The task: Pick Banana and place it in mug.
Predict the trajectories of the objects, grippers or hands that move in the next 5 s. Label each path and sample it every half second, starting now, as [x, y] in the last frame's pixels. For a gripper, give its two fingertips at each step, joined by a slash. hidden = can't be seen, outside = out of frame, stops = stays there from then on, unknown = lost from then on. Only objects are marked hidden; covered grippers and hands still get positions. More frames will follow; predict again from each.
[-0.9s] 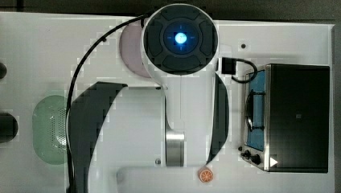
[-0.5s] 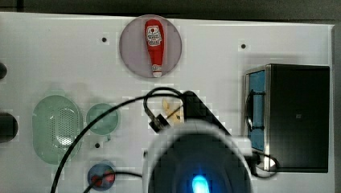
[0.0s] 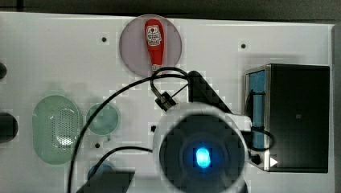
yellow peeled banana: hidden [174, 112] hidden hidden hidden hidden hidden [175, 103] hidden hidden [96, 129]
gripper: [191, 134]/[168, 106] [186, 133]/[168, 115] [184, 120]/[164, 107] [180, 121]/[163, 109] [182, 121]/[169, 113] [182, 116]/[173, 110] [182, 118]/[172, 112] [189, 119]/[175, 110] [161, 127]/[148, 119] [109, 138]/[97, 129] [80, 135]/[70, 126]

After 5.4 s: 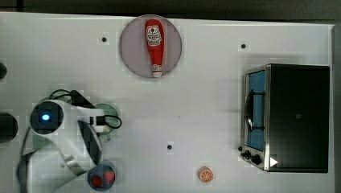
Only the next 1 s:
gripper: [89, 129]/[81, 121] [105, 131]/[92, 117] [107, 130]/[92, 112]

